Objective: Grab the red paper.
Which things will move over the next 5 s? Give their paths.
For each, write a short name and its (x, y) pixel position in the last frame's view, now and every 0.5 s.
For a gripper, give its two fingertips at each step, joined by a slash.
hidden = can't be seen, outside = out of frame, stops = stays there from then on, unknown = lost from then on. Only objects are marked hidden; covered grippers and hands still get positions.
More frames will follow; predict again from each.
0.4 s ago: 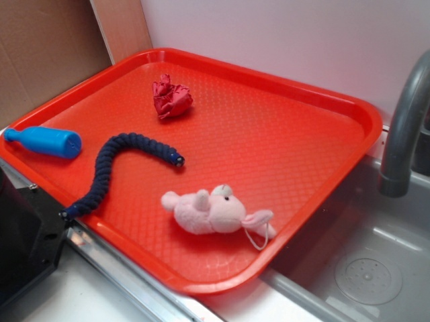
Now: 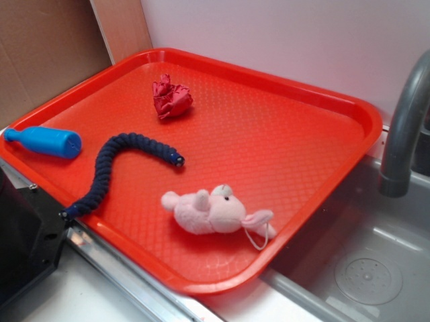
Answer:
crumpled red paper: (171, 99) (174, 97) (177, 96) (156, 108) (147, 113) (146, 114) (149, 116) (154, 117) (155, 119) stops
robot's right gripper: outside (93, 51)/(132, 66) (180, 89)/(213, 106) (189, 97)/(219, 116) (136, 50)/(169, 66) (104, 55)/(137, 71) (136, 104)/(166, 122) (156, 124)/(181, 142) (153, 100)/(173, 112) (158, 26)/(169, 30) (129, 70)/(153, 83)

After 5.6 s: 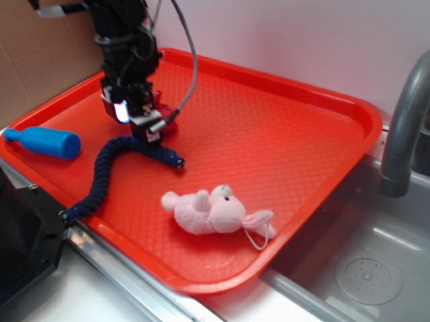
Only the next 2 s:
crumpled red paper: (157, 117) (161, 121) (164, 118) (149, 97) (125, 62)
robot's right gripper: (134, 120)/(157, 138) (164, 132)/(187, 152) (167, 133)/(186, 148) (173, 132)/(191, 144) (130, 79)/(153, 89)

